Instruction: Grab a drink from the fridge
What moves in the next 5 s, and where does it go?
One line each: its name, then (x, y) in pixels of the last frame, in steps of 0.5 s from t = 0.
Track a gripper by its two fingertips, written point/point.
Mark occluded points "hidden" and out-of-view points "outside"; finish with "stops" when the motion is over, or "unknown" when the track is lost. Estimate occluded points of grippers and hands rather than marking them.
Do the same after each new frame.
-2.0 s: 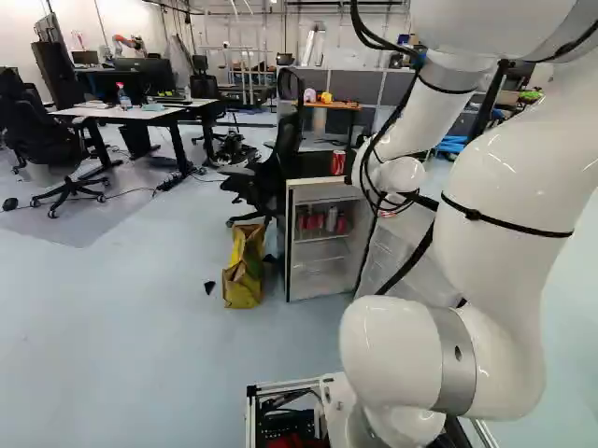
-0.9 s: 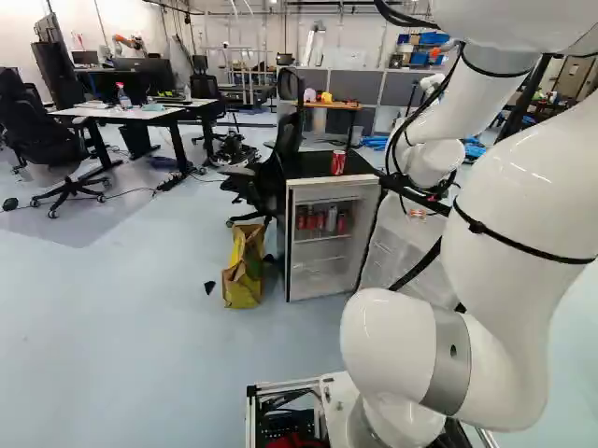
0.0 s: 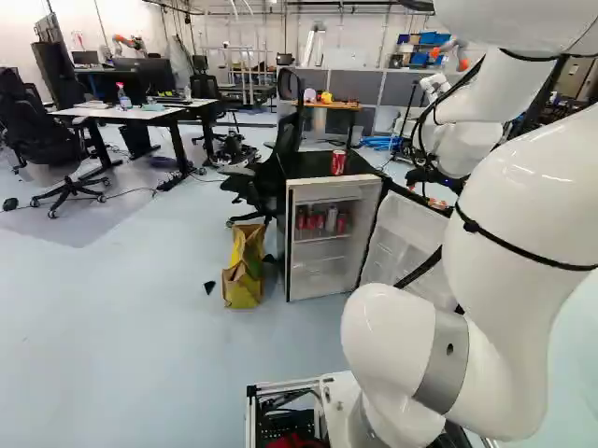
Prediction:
robot's right gripper: (412, 190)/(453, 208) (422, 194)/(462, 216) (436, 194)/(477, 217) (446, 191)/(485, 214) (451, 190)/(490, 212) (451, 192)/(488, 214) (443, 204)/(479, 226) (441, 205)/(477, 228) (440, 205)/(476, 228) (437, 207)/(473, 229) (434, 208)/(470, 232)

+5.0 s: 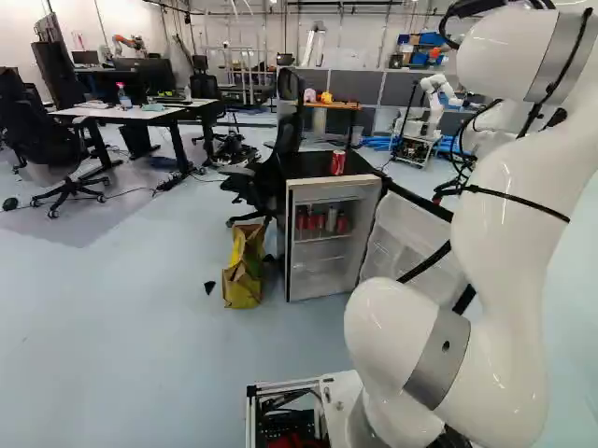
black mini fridge door: (419, 262) (413, 265) (404, 268) (392, 271) (377, 273) (361, 273) (351, 270) (346, 267) (343, 264) (341, 261) (341, 258)
robot's right gripper: (434, 208)/(470, 232) (429, 211)/(466, 235) (423, 214)/(461, 239) (414, 218)/(452, 243) (403, 222)/(442, 247) (389, 224)/(428, 248) (374, 226)/(414, 248) (359, 228)/(399, 248) (343, 227)/(384, 244) (333, 226)/(373, 239) (328, 223)/(367, 231)

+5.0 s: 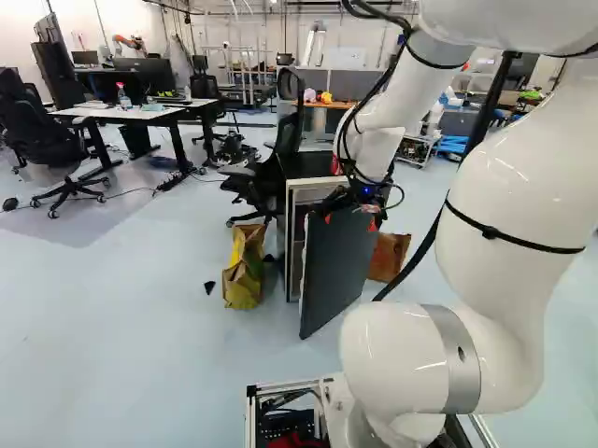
black mini fridge door: (341, 258) (340, 256) (340, 254) (339, 252) (338, 248) (337, 245) stops
robot's right gripper: (328, 222)/(367, 231) (327, 220)/(365, 223) (327, 217)/(364, 215) (326, 213)/(361, 209) (323, 208)/(357, 204) (320, 203)/(353, 199) (319, 200)/(350, 196) (318, 200)/(350, 195) (319, 202)/(352, 198) (320, 201)/(353, 197) (319, 188)/(353, 188)

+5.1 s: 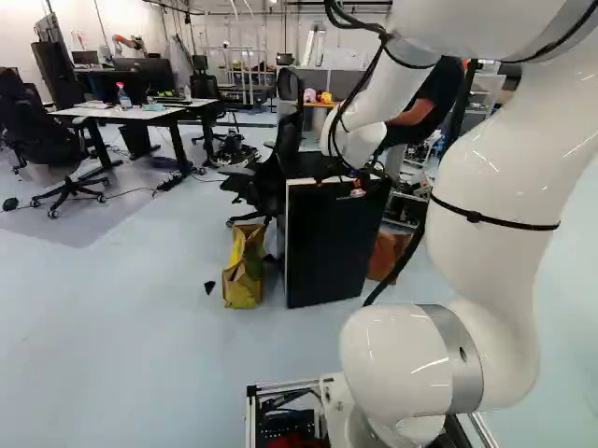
robot's right gripper: (319, 185)/(353, 185) (320, 166)/(354, 168) (321, 155)/(354, 158) (322, 150)/(354, 153) (321, 155)/(354, 157) (321, 158)/(353, 161) (321, 159)/(352, 161) (321, 157)/(352, 159) (321, 161)/(350, 163) (329, 161)/(341, 162) (330, 155)/(341, 156)

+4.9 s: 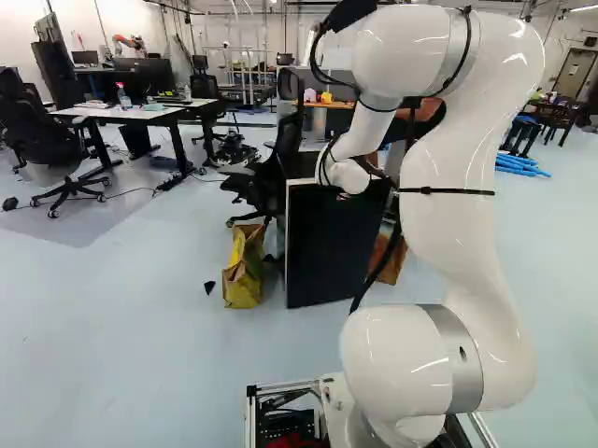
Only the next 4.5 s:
red soda can: hidden hidden hidden hidden hidden hidden (332, 189) (331, 200) (331, 204) (331, 204)
robot's right gripper: (330, 156)/(341, 157) (330, 150)/(342, 151) (330, 151)/(342, 151) (328, 153)/(340, 154) (325, 160)/(338, 161) (322, 174)/(336, 174) (321, 188)/(336, 188) (320, 199)/(335, 198) stops

